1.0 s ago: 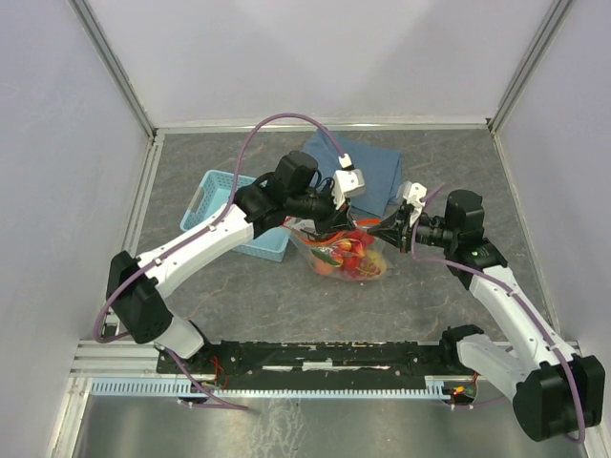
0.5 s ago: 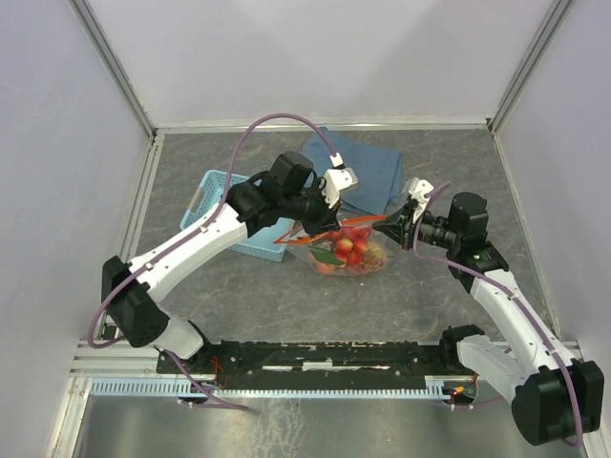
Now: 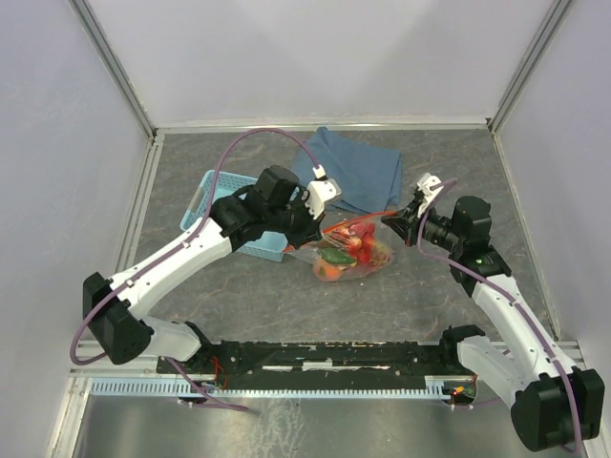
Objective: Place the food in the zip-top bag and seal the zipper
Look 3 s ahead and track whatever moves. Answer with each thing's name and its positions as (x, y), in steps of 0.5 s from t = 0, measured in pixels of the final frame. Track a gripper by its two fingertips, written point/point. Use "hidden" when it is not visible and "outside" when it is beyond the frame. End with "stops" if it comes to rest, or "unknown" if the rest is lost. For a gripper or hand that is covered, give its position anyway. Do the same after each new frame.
clear zip-top bag of food with orange zipper: (349, 246) (360, 243) stops
robot's left gripper: (319, 235)/(320, 236) (308, 250)/(308, 250) (310, 241)/(310, 241) (309, 240)/(309, 241) (292, 221)/(305, 232) (211, 207)/(247, 213) (164, 225)/(199, 219)
robot's right gripper: (383, 217)/(383, 217) (399, 217)/(399, 217) (407, 216)/(407, 216) (408, 217)/(422, 214) (419, 217)/(453, 213) (473, 228)/(512, 239) (500, 247)/(540, 264)

